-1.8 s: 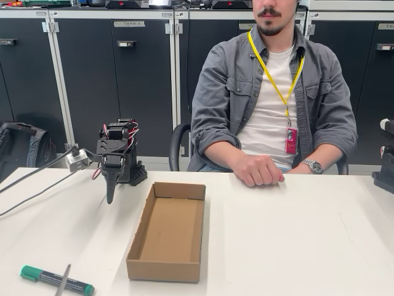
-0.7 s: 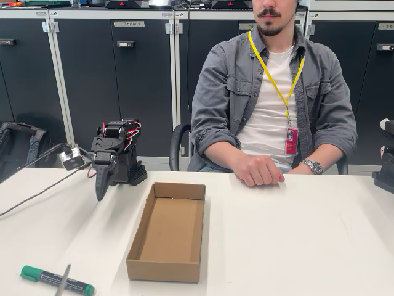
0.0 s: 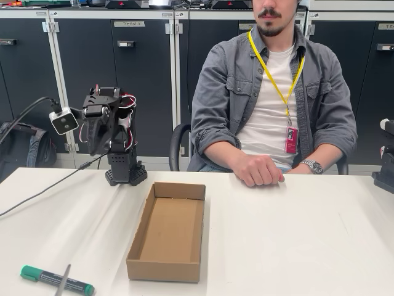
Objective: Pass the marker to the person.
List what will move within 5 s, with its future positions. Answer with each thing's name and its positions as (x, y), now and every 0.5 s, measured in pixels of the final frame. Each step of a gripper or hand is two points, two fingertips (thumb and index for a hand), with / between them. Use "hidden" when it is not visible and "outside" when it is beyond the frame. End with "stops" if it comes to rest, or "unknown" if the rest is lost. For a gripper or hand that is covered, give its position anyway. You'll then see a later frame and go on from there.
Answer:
gripper: (92, 155)/(92, 155) (68, 139)/(65, 134) (50, 173)/(45, 169) (55, 208)/(45, 207) (65, 236)/(54, 239) (85, 239)/(75, 245) (87, 239)/(77, 247) (69, 236)/(58, 244) (54, 256)/(40, 264) (69, 262)/(56, 272) (67, 260)/(55, 274)

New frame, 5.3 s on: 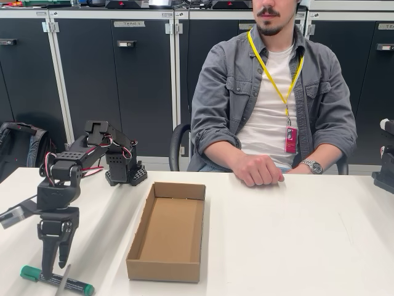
green-capped marker: (57, 281) (57, 281) (57, 281) (57, 281) (57, 281) (57, 281) (63, 275) (70, 269) (72, 265) stops
person's hand: (283, 179)/(275, 183) (283, 179)/(275, 183) (283, 179)/(275, 183) (283, 179)/(275, 183) (283, 179)/(275, 183) (283, 179)/(275, 183) (284, 179)/(275, 182) (284, 179)/(275, 182) (284, 179)/(275, 182) (293, 99)/(317, 115) (264, 84)/(331, 97)
gripper: (59, 270)/(46, 282) (64, 272)/(50, 283) (63, 272)/(49, 285) (61, 275)/(46, 289) (59, 274)/(43, 289) (62, 270)/(48, 285) (63, 266)/(52, 279) (63, 264)/(56, 272) (63, 263)/(54, 274) (60, 267)/(49, 279) (60, 266)/(56, 271)

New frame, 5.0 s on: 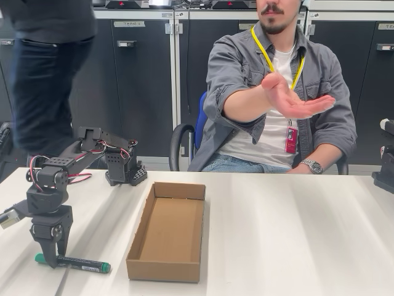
green-capped marker: (73, 263) (73, 262) (83, 237) (91, 203) (97, 162) (116, 108) (149, 54) (195, 40) (225, 52) (235, 67) (250, 74)
person's hand: (264, 84)/(331, 97) (258, 85)/(327, 98) (255, 89)/(325, 102) (252, 91)/(322, 103) (249, 93)/(320, 103) (247, 95)/(318, 105) (246, 98)/(315, 106) (244, 101)/(312, 108) (241, 103)/(311, 108) stops
gripper: (60, 266)/(56, 271) (62, 261)/(59, 266) (75, 239)/(72, 244) (73, 211)/(70, 214) (83, 170)/(81, 170) (100, 118)/(101, 114) (136, 41)/(139, 34) (186, 52)/(188, 44) (229, 49)/(227, 42) (228, 75)/(226, 69) (250, 85)/(249, 80)

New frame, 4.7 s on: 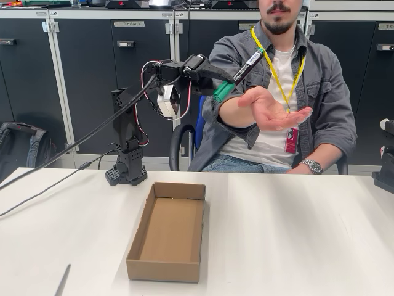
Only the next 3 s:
green-capped marker: (239, 75) (257, 74) (258, 81) (259, 91) (257, 108) (258, 112) (263, 125)
person's hand: (239, 103)/(310, 109) (239, 107)/(310, 110) (237, 111)/(307, 109) (236, 117)/(303, 110) (234, 125)/(300, 114) (235, 126)/(301, 115) (236, 129)/(300, 117)
gripper: (236, 86)/(234, 80) (254, 85)/(254, 81) (256, 102)/(257, 98) (258, 97)/(258, 92) (255, 115)/(256, 111) (255, 117)/(258, 106) (256, 116)/(260, 95)

